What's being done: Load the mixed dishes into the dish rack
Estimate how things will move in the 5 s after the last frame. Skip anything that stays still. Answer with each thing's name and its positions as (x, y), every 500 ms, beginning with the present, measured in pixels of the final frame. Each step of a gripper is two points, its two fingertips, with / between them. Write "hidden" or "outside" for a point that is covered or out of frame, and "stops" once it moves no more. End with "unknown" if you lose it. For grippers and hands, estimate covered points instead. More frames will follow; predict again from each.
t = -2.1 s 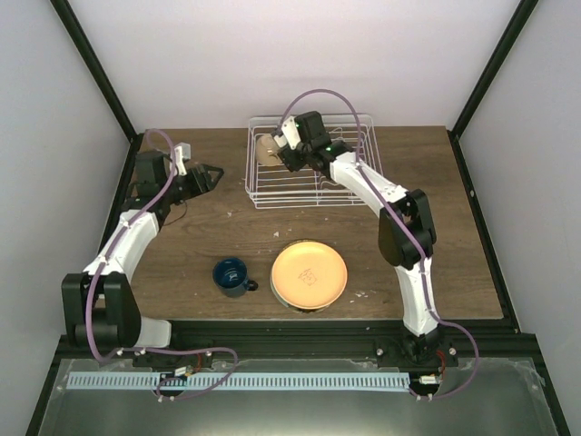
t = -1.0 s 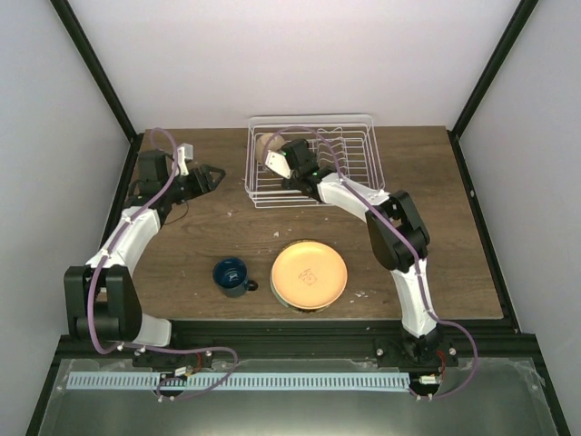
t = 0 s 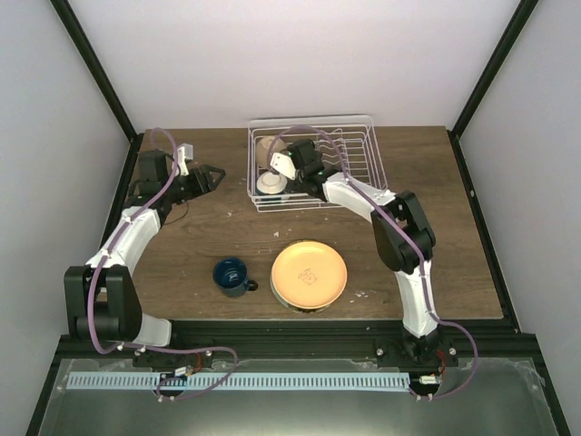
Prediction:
dark blue mug: (232, 277) (232, 277) (232, 277) (232, 277) (233, 277) (234, 268) (224, 233) (216, 195) (229, 172) (239, 171) (246, 174)
robot's left gripper: (211, 178)/(224, 172) (206, 177)/(221, 171) (210, 234)/(230, 229) (199, 277)/(220, 272) (210, 276)/(225, 272) (220, 273)/(226, 272) (221, 268)/(222, 268) (194, 194)/(196, 194) (206, 166)/(208, 166) (217, 170)/(219, 170) (230, 175)/(231, 176)
robot's right gripper: (293, 182)/(303, 154) (286, 150)/(309, 126) (302, 124)/(331, 113) (312, 128)/(339, 121) (316, 129)/(342, 122) (317, 129)/(341, 122) (316, 137)/(338, 131) (292, 147)/(309, 145) (281, 172)/(287, 178) (276, 170)/(277, 177) (264, 179)/(265, 185)

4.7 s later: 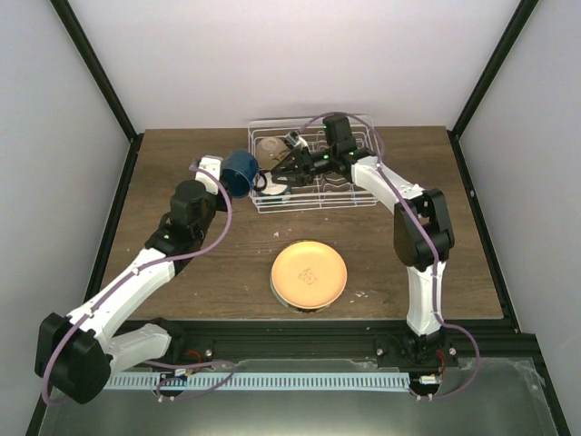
dark blue mug: (241, 173) (248, 175) (249, 174) (263, 164) (286, 149) (298, 146) (299, 153) (299, 160) stops
robot's left gripper: (220, 171)/(222, 172) (231, 174)/(232, 175) (229, 171)/(239, 172) (218, 178)/(249, 182) (193, 162)/(228, 158) (196, 173)/(229, 169) (195, 177)/(229, 173) (199, 182)/(232, 179) (215, 203)/(247, 201) (223, 211)/(255, 211) (245, 232)/(275, 240)
robot's right gripper: (272, 174)/(273, 181) (265, 182)/(265, 186) (265, 183)/(266, 185) (270, 170)/(271, 172) (299, 156)/(302, 156) (311, 157)/(315, 157) (308, 161)/(312, 160) (308, 165)/(312, 163) (300, 174)/(311, 170) (299, 165)/(316, 159) (343, 155)/(362, 154)

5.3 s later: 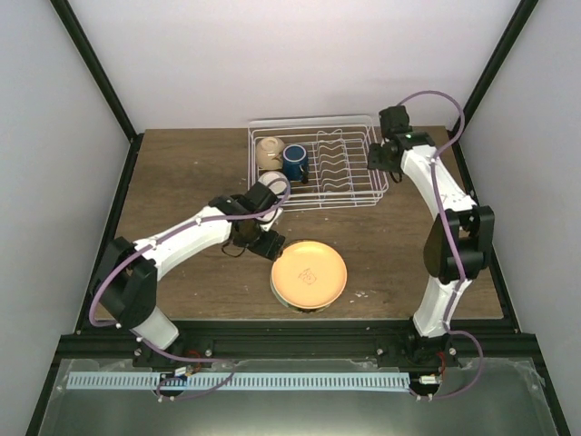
plain orange plate: (309, 274) (309, 274) (307, 277) (304, 277) (301, 268) (293, 250) (296, 227) (298, 222) (300, 220) (298, 217) (297, 203)
robot's left gripper: (256, 244)/(281, 254) (267, 258)/(283, 267) (274, 265)/(280, 269) (275, 260)/(277, 261) (273, 254)/(274, 255) (259, 235)/(260, 236) (263, 210)/(264, 210) (266, 207)/(267, 208) (268, 206)/(268, 206) (266, 203)/(267, 203) (264, 197)/(268, 198)
robot's right gripper: (373, 161)/(392, 163) (381, 164)/(400, 166) (381, 165)/(401, 168) (381, 167)/(400, 169) (376, 170)/(395, 172) (361, 181)/(379, 183) (337, 194)/(355, 194) (330, 197)/(346, 196) (323, 199)/(338, 196) (315, 205)/(320, 204) (317, 203)/(319, 202)

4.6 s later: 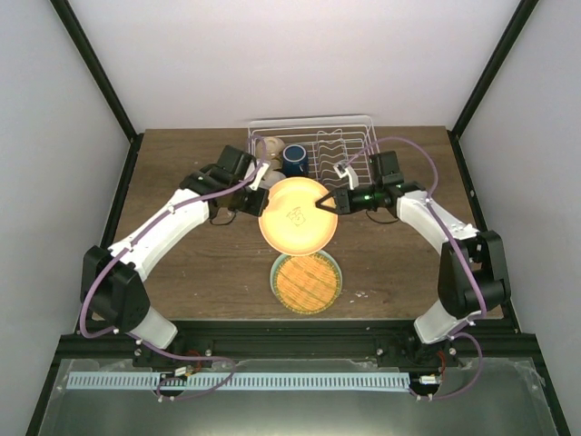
plain orange plate: (298, 216) (296, 201) (310, 161) (328, 132) (334, 136) (339, 144) (335, 157) (337, 162) stops
robot's left gripper: (266, 202)/(266, 203) (260, 193)/(270, 196) (222, 167)/(252, 168) (220, 169)/(249, 169) (222, 174)/(251, 172) (225, 169)/(253, 166) (227, 170)/(255, 168) (241, 198)/(269, 201) (263, 230)/(287, 239) (273, 255)/(291, 265) (282, 263)/(298, 272)
robot's right gripper: (316, 205)/(319, 204) (316, 199)/(318, 199) (329, 148)/(331, 146) (357, 106)/(359, 103) (357, 118)/(358, 115) (353, 133)/(354, 130) (344, 154)/(351, 138) (349, 161)/(364, 131) (362, 157)/(390, 141) (369, 157)/(398, 149) (369, 160)/(399, 150)

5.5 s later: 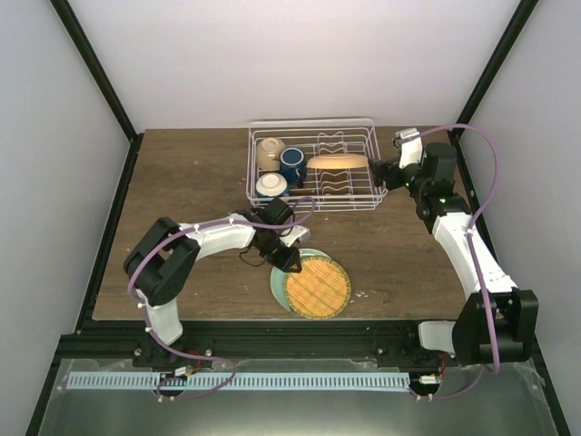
yellow woven-pattern plate: (317, 287) (307, 270) (292, 208) (293, 206) (294, 204) (309, 188) (333, 176) (344, 176) (343, 176) (339, 178) (338, 177)
robot's left gripper: (295, 269)/(299, 271) (289, 256)/(289, 256) (267, 193)/(268, 194) (268, 192)/(269, 192) (267, 191)/(269, 192) (248, 175)/(270, 182) (239, 179)/(263, 186) stops
robot's right gripper: (369, 160)/(399, 151) (361, 168)/(389, 159) (339, 187)/(356, 177) (313, 210)/(324, 202) (311, 203)/(311, 203) (323, 186)/(324, 185) (355, 175)/(356, 173) (364, 174)/(365, 173) (357, 177)/(358, 175) (351, 177)/(351, 176) (343, 175)/(343, 173)

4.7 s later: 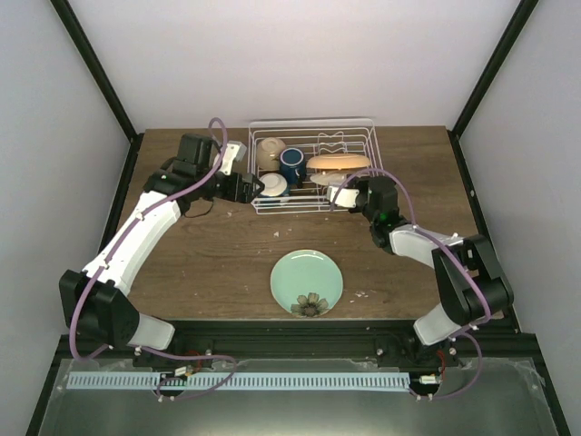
mint green flower plate: (306, 283) (306, 283) (306, 283) (306, 283) (306, 283) (306, 283) (306, 283) (312, 288) (301, 261) (290, 233) (287, 219)
robot's left gripper: (239, 181)/(263, 187) (236, 183)/(260, 187) (234, 189)/(258, 194) (239, 211)/(262, 217) (251, 252)/(271, 260) (261, 267)/(279, 272) (276, 262)/(290, 265) (290, 270)/(291, 271) (287, 264)/(288, 265) (261, 211)/(262, 211) (256, 207)/(257, 208)
robot's right gripper: (348, 177)/(348, 176) (342, 176)/(342, 172) (343, 175)/(346, 162) (324, 206)/(332, 186) (329, 152)/(353, 140) (344, 128)/(369, 128) (346, 131)/(372, 131) (346, 133)/(372, 132) (341, 138)/(367, 136) (330, 162)/(349, 161) (315, 183)/(327, 180)

